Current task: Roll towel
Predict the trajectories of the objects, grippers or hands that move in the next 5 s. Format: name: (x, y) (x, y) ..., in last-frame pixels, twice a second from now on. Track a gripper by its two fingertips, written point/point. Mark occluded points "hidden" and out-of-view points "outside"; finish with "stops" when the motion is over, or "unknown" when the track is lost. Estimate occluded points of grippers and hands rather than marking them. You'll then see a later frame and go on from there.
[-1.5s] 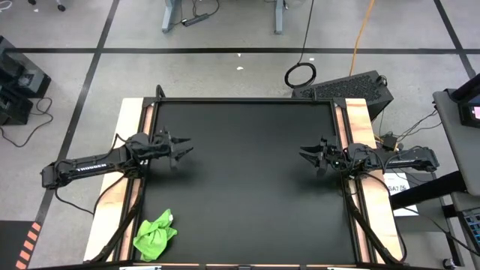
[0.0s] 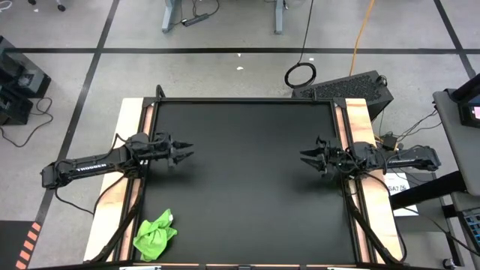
green towel: (155, 236) (155, 236) (155, 236) (155, 236) (155, 236) (164, 225) (181, 207) (198, 189) (209, 178) stops
left gripper: (194, 152)/(193, 145) (192, 156)/(192, 148) (186, 181)/(191, 174) (162, 214)/(173, 208) (163, 220)/(171, 216) (170, 207)/(174, 206) (182, 193)/(184, 191) (194, 179)/(196, 177) (200, 171)/(202, 169) stops
right gripper: (299, 151)/(300, 158) (292, 149)/(293, 157) (266, 164)/(268, 172) (263, 173)/(264, 182) (262, 174)/(264, 184) (262, 176)/(264, 185) (259, 169)/(259, 179) (254, 160)/(252, 171) (248, 153)/(246, 166) (242, 152)/(242, 164) (246, 158)/(246, 164)

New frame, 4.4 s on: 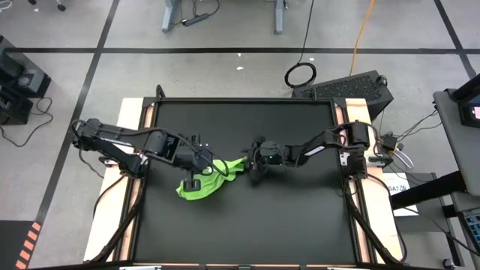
green towel: (209, 178) (210, 177) (225, 175) (250, 183) (259, 191) (259, 190) (261, 195) (263, 202) (258, 196) (254, 184) (255, 177)
left gripper: (199, 173)/(200, 170) (198, 171)/(200, 169) (204, 166)/(204, 164) (211, 175)/(211, 172) (217, 180)/(217, 178) (222, 182)/(222, 180) (221, 199)/(221, 197) (222, 205)/(222, 203) (224, 180)/(224, 178) (232, 154)/(231, 152) (242, 151)/(242, 146)
right gripper: (241, 151)/(241, 164) (245, 157)/(245, 164) (265, 160)/(266, 162) (294, 169)/(295, 171) (303, 168)/(303, 170) (302, 167)/(302, 169) (307, 186)/(307, 188) (311, 197)/(312, 199) (306, 181)/(306, 183) (293, 162)/(293, 164) (279, 155)/(279, 161)

